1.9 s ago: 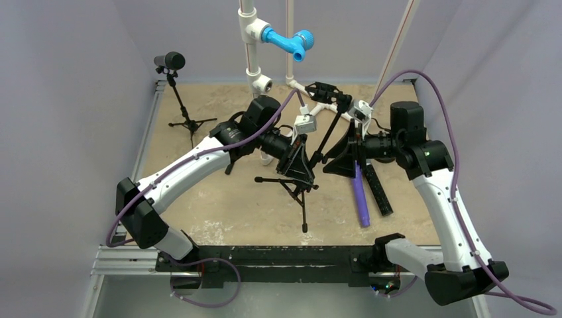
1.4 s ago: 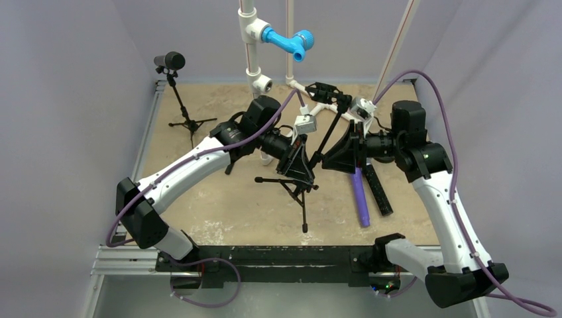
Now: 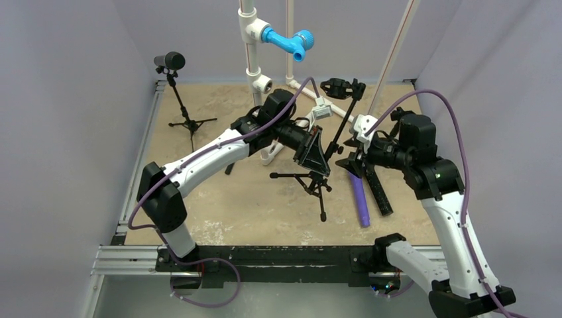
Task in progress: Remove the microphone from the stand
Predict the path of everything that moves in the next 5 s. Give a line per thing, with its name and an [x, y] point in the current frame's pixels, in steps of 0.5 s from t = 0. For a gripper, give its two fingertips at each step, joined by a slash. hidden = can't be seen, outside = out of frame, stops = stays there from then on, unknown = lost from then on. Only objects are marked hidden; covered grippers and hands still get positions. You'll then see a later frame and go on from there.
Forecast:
black tripod stand with shock mount: [328, 153] [321, 154] [319, 154] [319, 154] [323, 154] [329, 154] [324, 157] [315, 162] [312, 166] [310, 170] [310, 173]
robot's left gripper: [330, 172]/[330, 173] [323, 174]/[323, 176] [320, 175]/[320, 177] [321, 174]/[320, 177] [325, 174]/[324, 176] [331, 173]/[331, 174] [325, 177]/[325, 179] [313, 183]/[312, 185] [310, 189]/[309, 192] stops
robot's right gripper: [336, 161]/[344, 143] [333, 165]/[340, 149] [329, 161]/[329, 150] [328, 157]/[328, 153] [332, 155]/[333, 150] [336, 160]/[342, 144] [343, 161]/[353, 142] [358, 133]/[374, 112] [348, 126]/[361, 104] [343, 121]/[348, 108] [345, 127]/[347, 123]

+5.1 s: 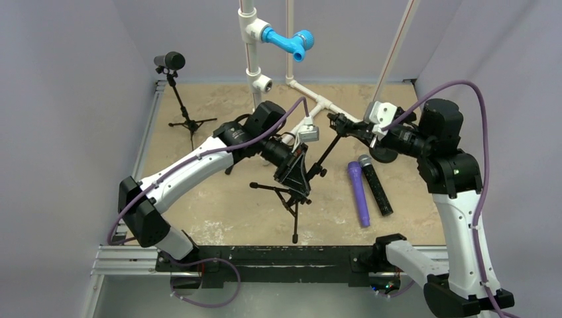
black tripod stand with shock mount: [311, 174] [312, 171] [312, 165] [312, 165] [310, 166] [309, 168] [312, 170] [315, 170] [323, 161] [331, 147] [334, 134]
robot's left gripper: [310, 190]/[310, 192] [321, 176]/[321, 178] [320, 167]/[320, 169] [322, 167]/[322, 169] [320, 171]/[320, 174] [320, 174]/[320, 176] [323, 177]/[323, 180] [327, 179]/[327, 181] [326, 170]/[326, 188] [308, 155]/[307, 182] [304, 158]/[304, 185]
robot's right gripper: [347, 131]/[349, 127] [337, 161]/[343, 144] [334, 164]/[339, 145] [326, 168]/[329, 157] [325, 161]/[329, 150] [324, 162]/[329, 148] [323, 162]/[327, 148] [323, 159]/[324, 154] [326, 154]/[329, 150] [331, 133]/[335, 129] [330, 125]/[334, 122]

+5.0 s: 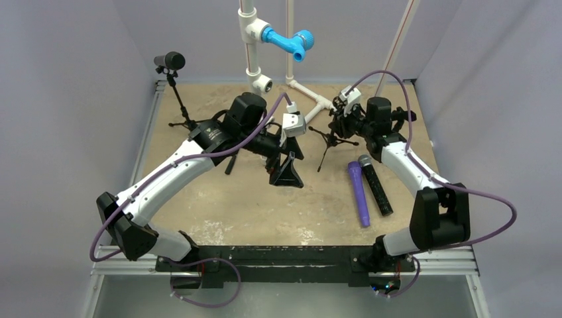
black tripod stand with ring clip: [184, 109] [184, 109] [184, 109] [184, 109] [184, 109] [184, 109] [184, 109] [184, 113] [185, 125] [187, 136] [209, 160]
black microphone with white band: [169, 62] [169, 62] [169, 62] [169, 62] [169, 62] [169, 62] [169, 62] [168, 66] [164, 80] [160, 93] [184, 113]
robot's left gripper: [303, 158]/[303, 184] [294, 158]/[294, 185] [258, 151]/[265, 184] [194, 132]/[222, 153] [158, 124]/[189, 124] [166, 107]/[191, 106] [167, 90]/[187, 90] [176, 84]/[182, 84] [174, 89]/[178, 89] [182, 106]/[186, 107] [212, 139]/[216, 141]
robot's right gripper: [330, 124]/[334, 121] [327, 127]/[333, 122] [327, 133]/[345, 119] [335, 145]/[355, 129] [337, 151]/[358, 134] [333, 156]/[353, 141] [333, 157]/[352, 142] [333, 158]/[352, 142] [333, 159]/[352, 143] [328, 165]/[344, 147] [326, 169]/[338, 148]

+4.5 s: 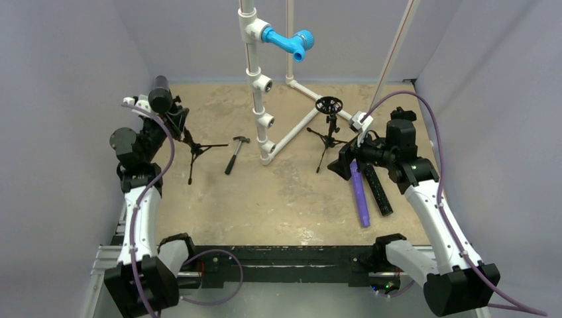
black tripod stand with ring clip: [187, 137] [211, 162] [234, 184] [254, 189] [271, 189] [284, 188] [290, 187] stops
black microphone with white band: [160, 94] [185, 115] [213, 133] [250, 141] [274, 144] [293, 145] [303, 141] [305, 138] [305, 134] stops
robot's left gripper: [182, 107]/[187, 108] [215, 141]/[219, 144] [243, 160]/[245, 164] [272, 169]/[272, 173] [293, 178]/[292, 182] [306, 176]/[305, 180] [309, 175]/[308, 178] stops
robot's right gripper: [328, 166]/[344, 147] [326, 169]/[337, 148] [318, 171]/[326, 150] [320, 165]/[327, 140] [324, 160]/[329, 128] [320, 151]/[323, 119] [310, 158]/[309, 126] [307, 161]/[305, 134] [304, 147]/[304, 137] stops

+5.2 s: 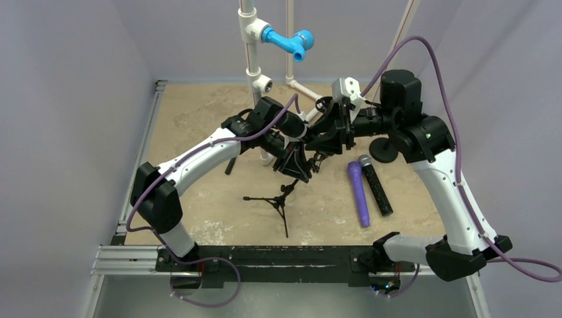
black tripod stand with ring clip: [290, 187] [297, 189] [294, 187] [281, 179] [276, 181] [279, 188] stops
black microphone with white band: [305, 131] [297, 140] [303, 145] [325, 150] [350, 157] [376, 168] [395, 183] [395, 189] [392, 193] stops
white pipe frame with blue tap: [290, 86] [290, 86] [290, 86] [281, 84] [276, 83] stops
robot's left gripper: [311, 178]/[310, 181] [319, 177]/[318, 179] [317, 172]/[316, 175] [295, 159]/[295, 162] [290, 163]/[289, 165] [295, 179]/[294, 182] stops
robot's right gripper: [304, 146]/[304, 134] [296, 155]/[294, 144] [304, 156]/[303, 145] [324, 163]/[325, 152] [349, 167]/[356, 160] [370, 177]/[379, 174] [390, 188]/[398, 186] [390, 193]/[397, 192] [388, 195]/[395, 193] [387, 191]/[399, 188] [388, 179]/[402, 175]

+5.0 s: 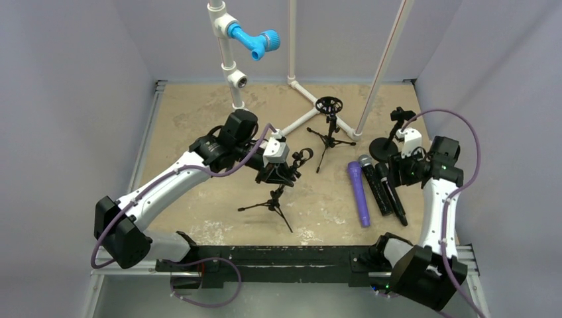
black tripod stand with ring clip: [280, 189] [291, 182] [301, 176] [310, 170] [307, 170] [308, 168] [312, 164] [316, 160] [323, 157] [323, 153] [323, 151]
robot's left gripper: [296, 181]/[294, 184] [306, 162]/[306, 165] [317, 146]/[317, 149] [318, 144]/[317, 147] [314, 151]/[314, 154] [319, 142]/[318, 145] [320, 137]/[319, 140] [310, 139]/[309, 161] [297, 139]/[299, 166] [313, 146]/[316, 169] [318, 155]/[319, 161]
robot's right gripper: [388, 177]/[402, 172] [340, 175]/[347, 160] [312, 181]/[311, 166] [309, 184]/[307, 170] [313, 187]/[311, 172] [309, 188]/[306, 174] [306, 183]/[306, 181] [312, 182]/[311, 179] [317, 180]/[317, 177] [317, 175]/[317, 172] [317, 173]/[317, 170]

